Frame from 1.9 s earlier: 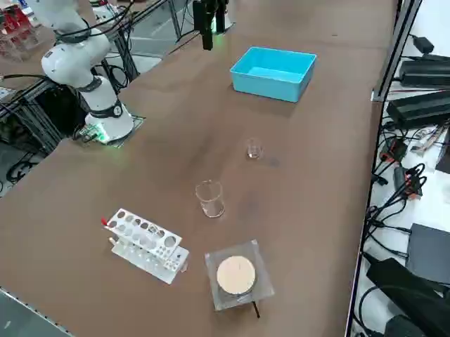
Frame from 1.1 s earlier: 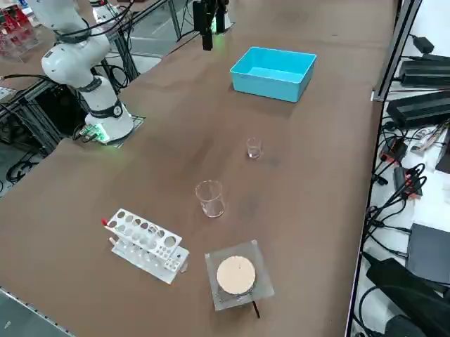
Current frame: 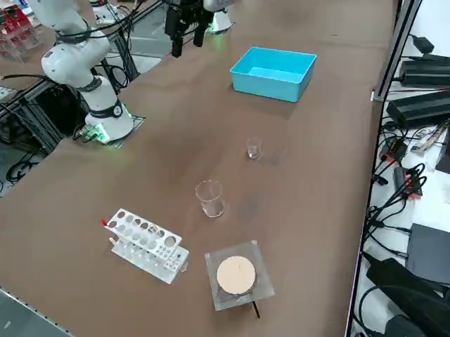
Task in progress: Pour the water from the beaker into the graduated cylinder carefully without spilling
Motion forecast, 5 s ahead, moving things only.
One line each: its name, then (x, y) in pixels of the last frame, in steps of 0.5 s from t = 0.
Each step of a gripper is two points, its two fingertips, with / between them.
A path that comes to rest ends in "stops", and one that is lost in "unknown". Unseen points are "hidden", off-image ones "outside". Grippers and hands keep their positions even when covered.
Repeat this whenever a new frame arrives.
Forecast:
gripper: (176, 56)/(198, 46) (185, 54)/(209, 55) (208, 74)/(231, 83) (230, 101)/(252, 110) (241, 125)/(264, 132) (246, 136)/(269, 141) (246, 142)/(270, 146) (243, 148)/(266, 153) (243, 153)/(262, 157) (246, 153)/(261, 156) (244, 146)/(260, 151)

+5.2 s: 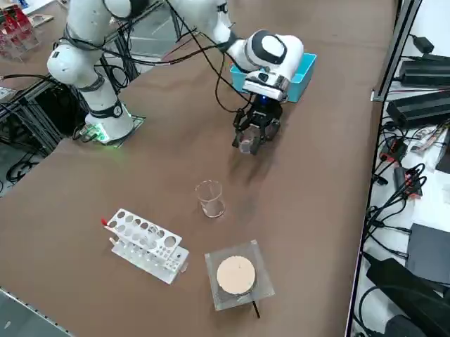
small glass beaker: (246, 143) (231, 152) (216, 162) (209, 168) (209, 171) (209, 173) (209, 174) (209, 174) (209, 174) (210, 175) (206, 169)
gripper: (235, 148)/(251, 155) (213, 157)/(228, 165) (203, 164)/(219, 173) (200, 172)/(217, 180) (202, 172)/(220, 178) (199, 174)/(217, 180) (202, 173)/(219, 177) (201, 173)/(219, 178) (200, 174)/(219, 178) (202, 172)/(221, 176) (203, 170)/(221, 174)

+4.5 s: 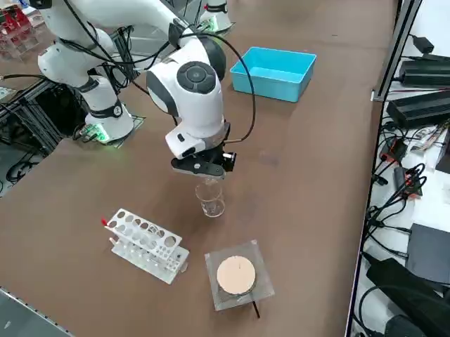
small glass beaker: (210, 175) (206, 169) (202, 162) (215, 147) (226, 135) (233, 137) (239, 140) (244, 143) (247, 147) stops
gripper: (202, 172)/(221, 176) (203, 170)/(221, 174) (193, 162)/(213, 165) (205, 145)/(224, 150) (216, 141)/(233, 148) (223, 142)/(238, 149) (231, 145)/(246, 151) (235, 148)/(249, 153) (237, 153)/(252, 158) (237, 146)/(259, 153) (240, 125)/(262, 133)

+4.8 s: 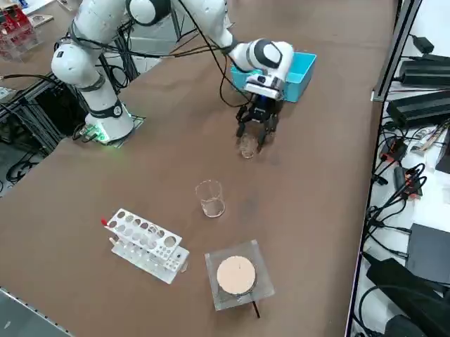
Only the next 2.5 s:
gripper: (238, 137)/(260, 144) (242, 110)/(265, 118) (235, 87)/(259, 96) (220, 68)/(246, 71) (203, 60)/(226, 50) (206, 56)/(222, 40)

